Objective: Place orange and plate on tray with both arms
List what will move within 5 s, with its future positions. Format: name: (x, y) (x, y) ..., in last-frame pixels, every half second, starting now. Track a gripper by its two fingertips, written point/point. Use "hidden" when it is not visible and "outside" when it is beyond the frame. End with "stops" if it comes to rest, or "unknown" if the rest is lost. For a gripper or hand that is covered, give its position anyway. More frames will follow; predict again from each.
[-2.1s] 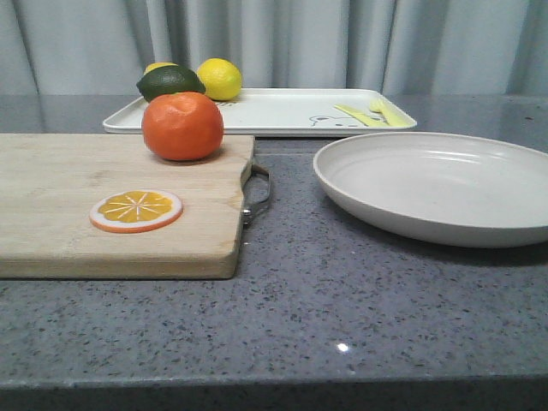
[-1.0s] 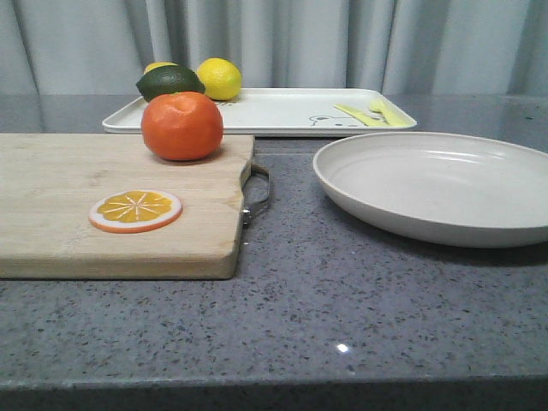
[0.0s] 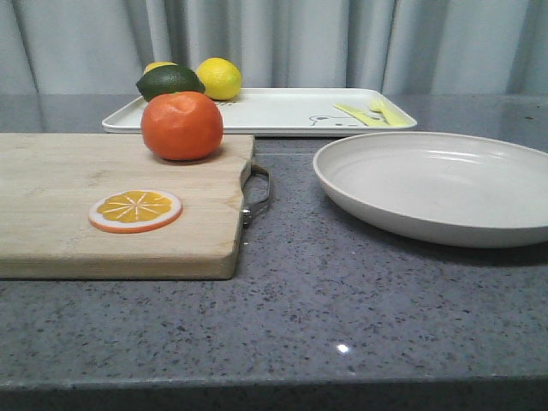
whole orange: (182, 126) (182, 126) (182, 126) (182, 126) (182, 126) (182, 126) (191, 120) (257, 104) (410, 143) (439, 161) (441, 164)
robot's left gripper: outside outside outside outside (115, 24)/(178, 16) (167, 98)/(226, 90) (174, 118)/(220, 113) (254, 82)/(301, 75) (418, 125)/(483, 123) (423, 148)/(490, 150) (419, 150)/(495, 152)

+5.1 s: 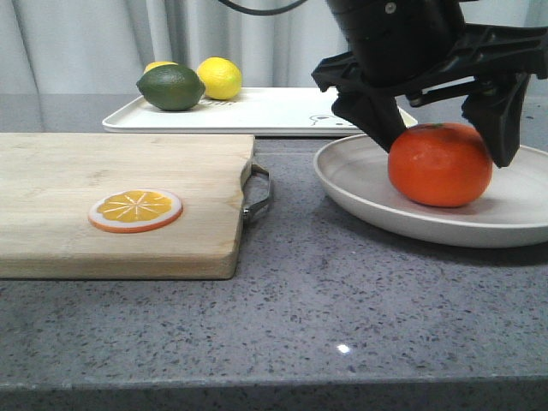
whole orange: (441, 164) (441, 164) (441, 164) (441, 164) (441, 164) (439, 165) (432, 165) (403, 143) (358, 105) (314, 67) (289, 73)
round white plate: (447, 187) (447, 187) (447, 187) (447, 187) (447, 187) (445, 188) (441, 188) (412, 165) (367, 125) (322, 85) (296, 87)
robot's left gripper: (418, 150)/(497, 152) (423, 101)/(506, 96) (340, 19)/(376, 11) outside outside outside stops
robot's right gripper: outside outside outside outside outside (537, 152)/outside (533, 175)/outside (543, 171)/outside (502, 109)/(506, 110) (417, 66)/(421, 67) (372, 79)/(375, 80)

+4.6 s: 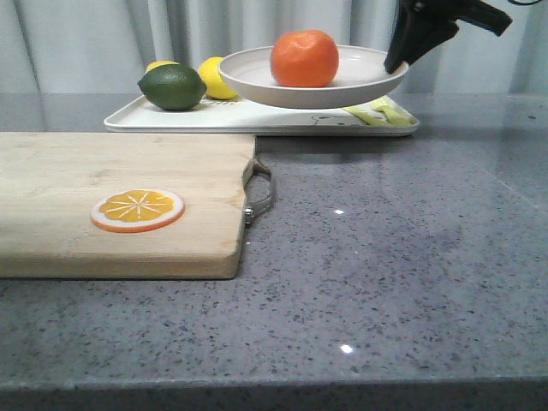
whole orange: (305, 60) (285, 76) (273, 83) (263, 88) (253, 92) stops
round white plate: (313, 77) (292, 89) (284, 95) (280, 100) (276, 104) stops
robot's right gripper: (400, 67)/(403, 69) (367, 83)/(369, 84) (358, 99)/(360, 100) (351, 95)/(359, 98) (350, 87)/(362, 92) (383, 77)/(383, 77) outside outside outside outside outside

